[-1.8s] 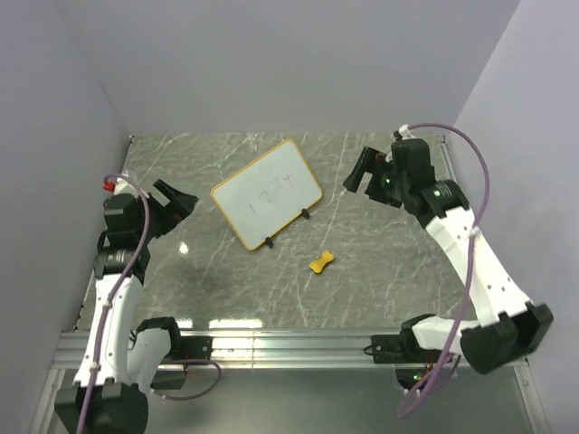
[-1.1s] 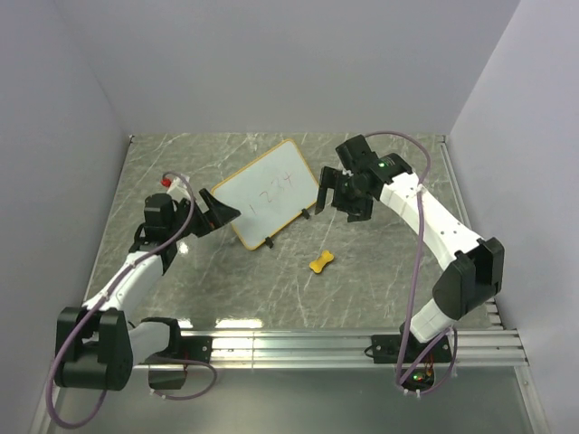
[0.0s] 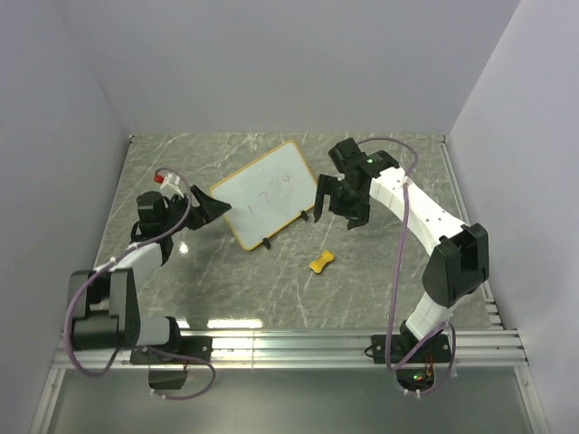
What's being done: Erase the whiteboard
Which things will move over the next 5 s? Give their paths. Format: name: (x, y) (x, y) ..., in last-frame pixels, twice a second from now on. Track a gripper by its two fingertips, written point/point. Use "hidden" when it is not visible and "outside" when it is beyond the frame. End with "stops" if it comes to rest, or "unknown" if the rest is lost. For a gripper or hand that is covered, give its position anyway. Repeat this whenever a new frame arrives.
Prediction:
robot's left gripper: (216, 212)/(229, 205) (226, 206)/(232, 201) (230, 205)/(233, 203) (233, 207)/(236, 205) (234, 207)/(236, 206) (237, 207)/(239, 205) (241, 209)/(243, 208) (243, 211)/(245, 210) stops
robot's right gripper: (317, 221)/(347, 227) (317, 232)/(346, 239) (312, 249)/(339, 257) (310, 254)/(333, 266) (305, 254)/(325, 263) (312, 259)/(329, 267) (316, 259)/(337, 269) (309, 250)/(329, 259) (312, 241)/(332, 252) (318, 257)/(336, 271) (314, 253)/(330, 267)

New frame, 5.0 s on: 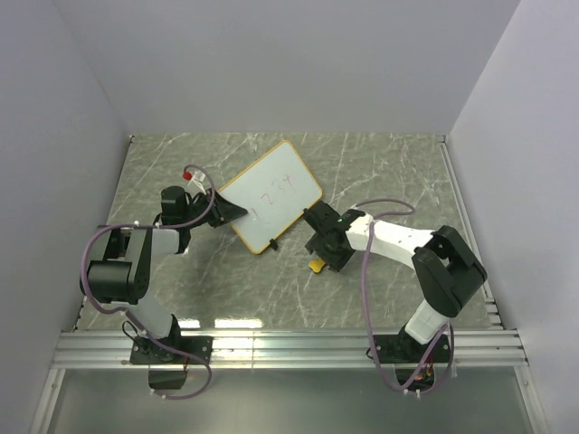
yellow bone-shaped eraser: (321, 261) (319, 260) (297, 201) (272, 184) (272, 212) (276, 236) (273, 209) (270, 190) (269, 201) (275, 193) (291, 172)
robot's left gripper: (245, 212)/(247, 210) (247, 212)/(248, 212) (252, 209)/(252, 209) (254, 212)/(254, 212) (254, 213)/(254, 213) (255, 213)/(255, 213) (256, 212)/(256, 212) (257, 211)/(257, 211) stops
robot's right gripper: (313, 253)/(330, 266) (321, 260)/(321, 260) (298, 200)/(299, 201) (270, 179)/(272, 182) (261, 204)/(264, 207) (275, 237)/(279, 239) (270, 204)/(274, 206) (267, 187)/(271, 190) (264, 205)/(268, 208) (267, 197)/(271, 200) (294, 168)/(297, 172)

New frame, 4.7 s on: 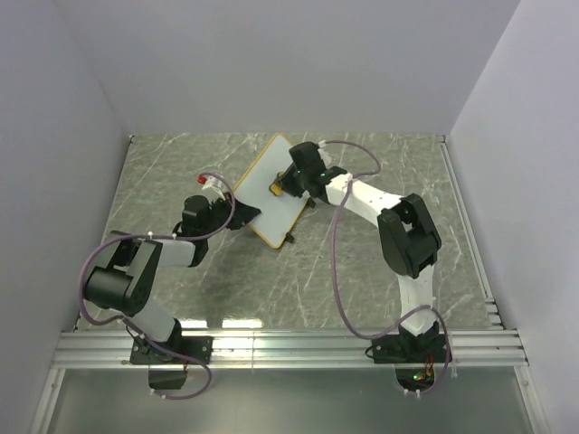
yellow bone-shaped eraser: (280, 185) (298, 163) (275, 185) (280, 176) (296, 164) (293, 189) (278, 187) (271, 188) (293, 174) (311, 182) (352, 218)
robot's right gripper: (278, 183)/(281, 186) (295, 160)/(298, 164) (278, 173)/(282, 177) (265, 189)/(268, 193) (294, 161)/(296, 165) (290, 189)/(293, 193) (278, 185)/(281, 189) (263, 189)/(266, 193) (293, 173)/(295, 177) (310, 177)/(313, 181) (339, 207)/(354, 222)

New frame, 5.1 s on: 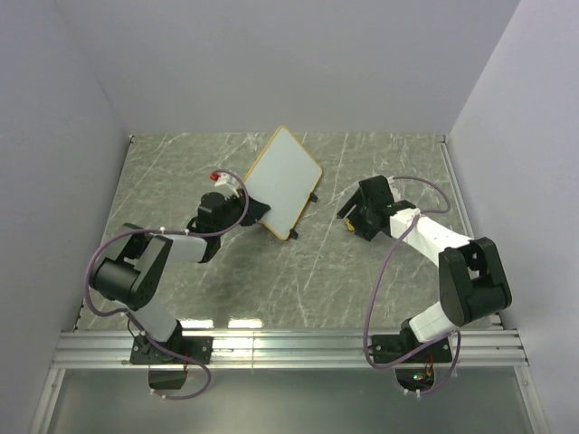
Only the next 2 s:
robot's left gripper: (267, 208)/(269, 208) (263, 233)/(272, 231) (252, 243)/(269, 240) (250, 231)/(270, 228) (231, 228)/(253, 226)
robot's right gripper: (339, 216)/(356, 230) (338, 217)/(354, 231) (336, 215)/(353, 229) (335, 212)/(352, 226) (326, 189)/(345, 203)

